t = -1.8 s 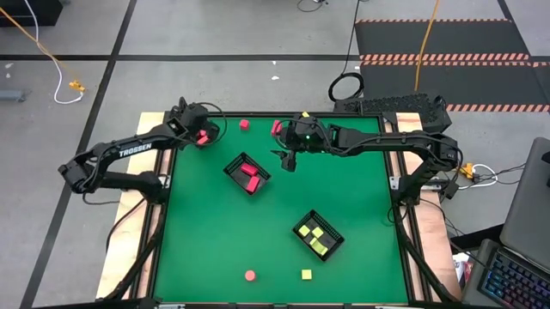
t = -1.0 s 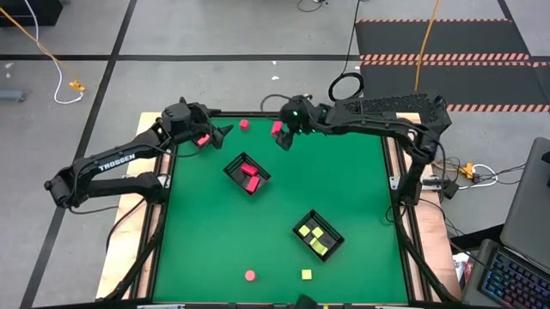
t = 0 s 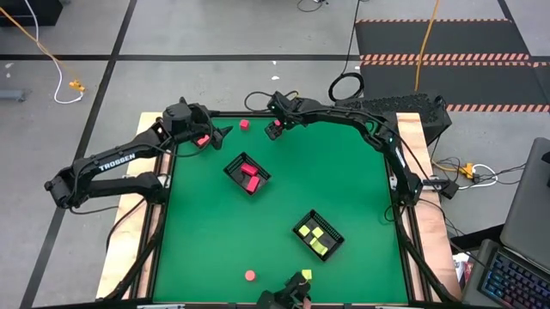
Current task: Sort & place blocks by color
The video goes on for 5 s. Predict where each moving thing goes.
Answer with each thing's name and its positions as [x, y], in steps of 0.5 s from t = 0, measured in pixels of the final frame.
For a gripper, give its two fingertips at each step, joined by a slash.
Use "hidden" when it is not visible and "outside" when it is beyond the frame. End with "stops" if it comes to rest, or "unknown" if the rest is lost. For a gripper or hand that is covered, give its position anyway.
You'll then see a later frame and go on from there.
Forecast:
red rectangular block: [276, 129] [277, 129] hidden hidden hidden [298, 158] [297, 156] [295, 154] [284, 153] [265, 157] [260, 168]
robot's right gripper: [274, 129]/[284, 121] [282, 136]/[292, 127] [271, 130]/[282, 121] [275, 130]/[286, 123] [286, 145]/[296, 136] [285, 166]/[296, 156] [295, 159]/[307, 150] [295, 160]/[307, 153] [293, 164]/[296, 160] [258, 165]/[260, 160] [253, 175]/[255, 171]

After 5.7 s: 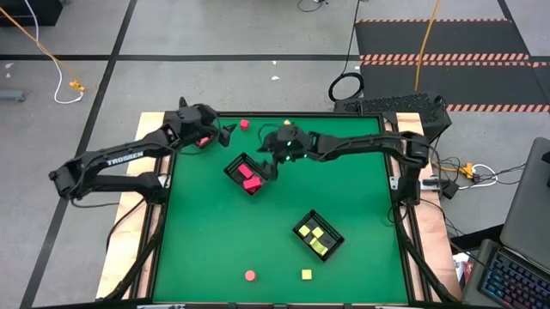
robot's left gripper: [222, 113]/[236, 124] [235, 111]/[251, 120] [238, 118]/[254, 127] [236, 116]/[252, 125] [242, 123]/[252, 129] [244, 126]/[249, 129] [247, 130]/[251, 134] [241, 127]/[244, 129] [230, 124]/[240, 132] stops
robot's right gripper: [252, 166]/[256, 152] [272, 139]/[277, 123] [301, 121]/[310, 107] [306, 122]/[315, 109] stops

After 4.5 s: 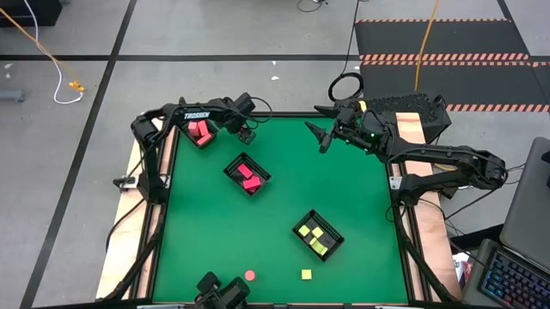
red cube: hidden [240, 130] hidden hidden hidden [236, 173] stops
robot's left gripper: [234, 127]/[245, 135] [234, 125]/[244, 133] [239, 129]/[244, 133] [242, 134]/[246, 139] [240, 167]/[244, 173] [232, 160]/[243, 177] [237, 187]/[245, 206] [246, 230]/[248, 255] [241, 251]/[240, 277] [251, 260]/[247, 286] [255, 260]/[254, 281]
robot's right gripper: [306, 121]/[314, 107] [306, 120]/[315, 106] [306, 120]/[315, 106] [306, 120]/[315, 106] [306, 122]/[315, 108] [306, 121]/[315, 107] [306, 122]/[315, 109] [306, 128]/[314, 115] [300, 158]/[304, 142] [300, 169]/[303, 153] [301, 171]/[304, 155]

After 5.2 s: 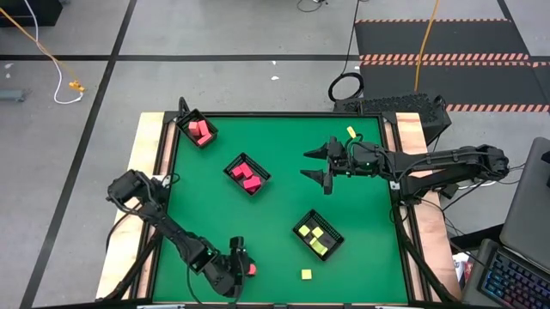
pink cylinder: [251, 270] hidden hidden hidden hidden hidden [203, 135] stops
robot's left gripper: [255, 263]/[255, 276] [265, 257]/[265, 265] [257, 195]/[260, 202] [208, 144]/[213, 149] [195, 136]/[200, 140] [187, 132]/[199, 142] [189, 134]/[201, 144] [220, 144]/[228, 152] [241, 154]/[246, 164] [246, 157]/[249, 168] [246, 163]/[249, 174]
robot's right gripper: [301, 171]/[304, 155] [301, 171]/[304, 155] [302, 171]/[305, 156] [302, 171]/[305, 156] [302, 171]/[305, 156] [302, 172]/[305, 156] [302, 171]/[305, 156] [298, 181]/[300, 166] [289, 212]/[289, 193] [296, 241]/[294, 222] [303, 267]/[303, 248]

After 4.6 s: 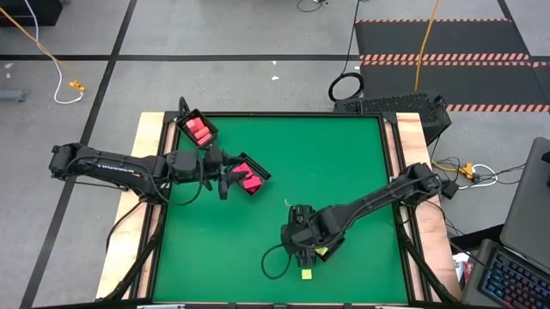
yellow cube: [307, 275] hidden hidden hidden hidden hidden hidden hidden hidden hidden [326, 238]
robot's left gripper: [246, 160]/[249, 171] [246, 165]/[249, 177] [245, 181]/[246, 192] [240, 191]/[241, 204] [239, 191]/[241, 204] [239, 191]/[241, 204] [239, 191]/[241, 204] [239, 191]/[241, 204] [239, 187]/[241, 200] [253, 186]/[253, 191] [255, 174]/[255, 174]
robot's right gripper: [296, 247]/[295, 228] [304, 272]/[304, 252] [305, 283]/[304, 263] [304, 281]/[303, 265] [306, 279]/[305, 268] [302, 275]/[301, 267] [325, 243]/[325, 236] [327, 245]/[329, 230] [305, 231]/[308, 216] [294, 189]/[294, 188] [304, 177]/[304, 177]

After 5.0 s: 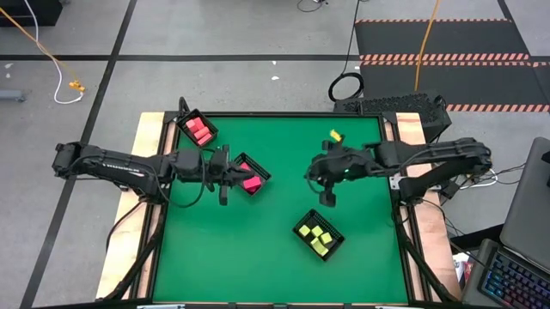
robot's left gripper: [255, 174]/[255, 174] [248, 149]/[248, 149] [231, 166]/[231, 166] [209, 176]/[209, 176] [208, 183]/[208, 183] [215, 187]/[215, 187] [216, 181]/[216, 181] stops
robot's right gripper: [304, 177]/[304, 177] [317, 162]/[317, 162] [334, 169]/[334, 169] [353, 167]/[353, 167] [345, 178]/[345, 178] [345, 184]/[345, 184] [344, 183]/[344, 183] stops

